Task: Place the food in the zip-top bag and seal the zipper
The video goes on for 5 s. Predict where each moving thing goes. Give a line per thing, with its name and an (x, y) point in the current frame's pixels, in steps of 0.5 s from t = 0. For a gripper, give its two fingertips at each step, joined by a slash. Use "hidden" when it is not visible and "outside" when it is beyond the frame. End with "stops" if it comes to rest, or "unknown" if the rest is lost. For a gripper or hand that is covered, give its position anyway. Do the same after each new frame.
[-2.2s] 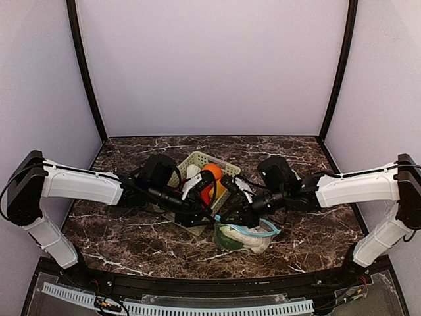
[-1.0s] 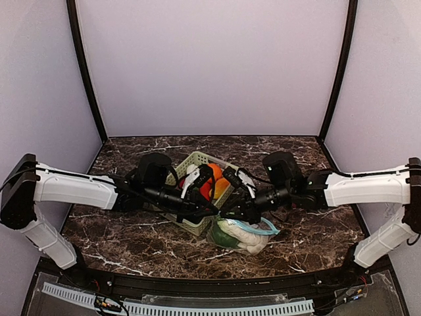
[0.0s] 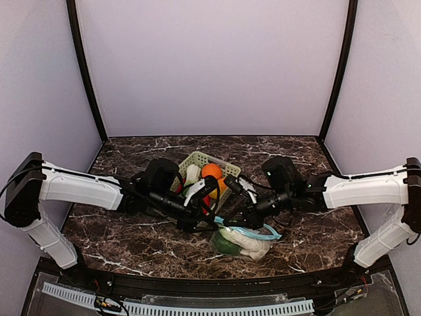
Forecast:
clear zip-top bag with white and green vegetables: (243, 240) (243, 240) (240, 237) (237, 235) (228, 239) (227, 241) (227, 242) (226, 245) (228, 246) stops
left gripper: (217, 228)/(216, 219) (221, 228)/(220, 222) (219, 224)/(218, 218) (216, 219)/(216, 213) (210, 220)/(210, 216) (209, 223)/(209, 219) (208, 224)/(208, 220) (207, 226)/(207, 223) (209, 230)/(209, 227) stops
right gripper: (224, 225)/(223, 221) (224, 226)/(223, 222) (224, 222)/(222, 218) (223, 219)/(222, 215) (232, 226)/(229, 221) (231, 226)/(226, 222) (225, 233)/(221, 228) (220, 237)/(217, 231) (222, 237)/(218, 231) (227, 235)/(222, 228) (228, 234)/(223, 228)

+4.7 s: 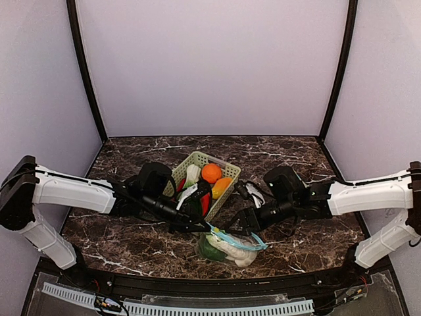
clear zip-top bag with white and green vegetables: (230, 246) (231, 247) (231, 247) (230, 247) (230, 246) (230, 247) (228, 248) (227, 249) (226, 250) (223, 244) (222, 241)
left gripper: (210, 230)/(210, 227) (210, 230)/(210, 227) (210, 231)/(210, 227) (210, 231)/(210, 228) (210, 231)/(210, 228) (209, 231)/(209, 228) (208, 231)/(208, 228) (208, 232)/(208, 228) (206, 232)/(206, 228) (203, 228)/(203, 224) (203, 225)/(203, 222)
right gripper: (229, 234)/(224, 227) (228, 235)/(222, 228) (226, 237)/(221, 231) (226, 240)/(223, 234) (232, 237)/(228, 231) (236, 239)/(232, 234) (229, 240)/(226, 235) (222, 240)/(218, 234) (217, 242)/(214, 236) (216, 239)/(212, 232) (220, 233)/(215, 226)

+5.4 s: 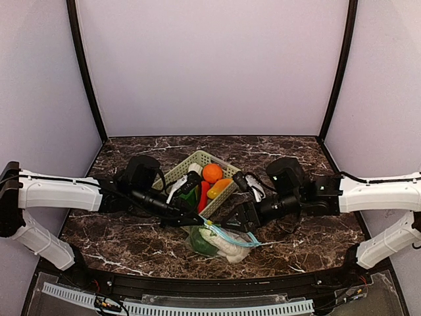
clear zip-top bag with white and green vegetables: (221, 241) (221, 239) (221, 240) (221, 243) (222, 241) (223, 240) (224, 239) (221, 236) (208, 226) (205, 227) (206, 235)
left gripper: (204, 224)/(204, 221) (205, 226)/(205, 223) (205, 226)/(205, 223) (205, 225)/(205, 222) (205, 223)/(205, 220) (204, 221)/(204, 218) (202, 219)/(202, 215) (200, 215)/(200, 212) (193, 210)/(193, 207) (194, 214)/(194, 210) (197, 220)/(197, 217)
right gripper: (223, 228)/(219, 223) (215, 223)/(210, 218) (210, 226)/(206, 222) (210, 225)/(208, 222) (211, 223)/(209, 220) (211, 221)/(209, 218) (212, 220)/(210, 217) (215, 221)/(213, 218) (233, 238)/(231, 235) (230, 237)/(227, 233) (214, 230)/(210, 225)

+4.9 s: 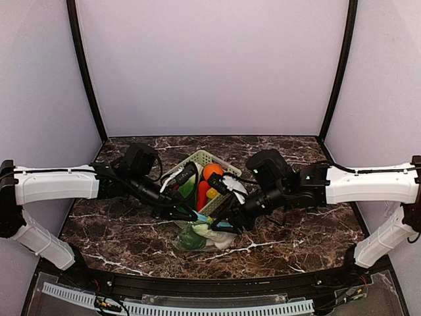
clear zip-top bag with white and green vegetables: (206, 234) (207, 237) (208, 238) (210, 240) (212, 242) (211, 245) (210, 244) (209, 242) (209, 241) (207, 240) (206, 238)
left gripper: (197, 220)/(197, 217) (197, 222)/(197, 218) (197, 223)/(197, 219) (197, 223)/(196, 217) (201, 226)/(198, 216) (205, 225)/(206, 219) (205, 224)/(206, 219) (205, 223)/(205, 218) (203, 222)/(204, 218) (201, 220)/(202, 216) (198, 218)/(199, 214)

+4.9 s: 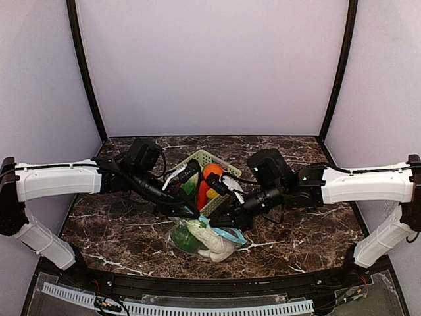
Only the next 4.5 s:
clear zip-top bag with white and green vegetables: (206, 238) (204, 238) (193, 236) (192, 238) (193, 237) (193, 236) (201, 237) (208, 236) stops
left gripper: (199, 218)/(199, 214) (194, 216)/(195, 212) (188, 213)/(189, 209) (187, 214)/(189, 210) (188, 217)/(189, 213) (191, 218)/(192, 214) (206, 216)/(208, 212) (220, 208)/(223, 205) (201, 177)/(203, 174) (148, 165)/(149, 160)
right gripper: (210, 226)/(209, 223) (214, 228)/(212, 225) (229, 243)/(227, 239) (233, 246)/(231, 242) (235, 253)/(231, 247) (230, 245)/(226, 239) (241, 226)/(237, 222) (253, 206)/(249, 202) (267, 194)/(263, 189) (287, 183)/(285, 178)

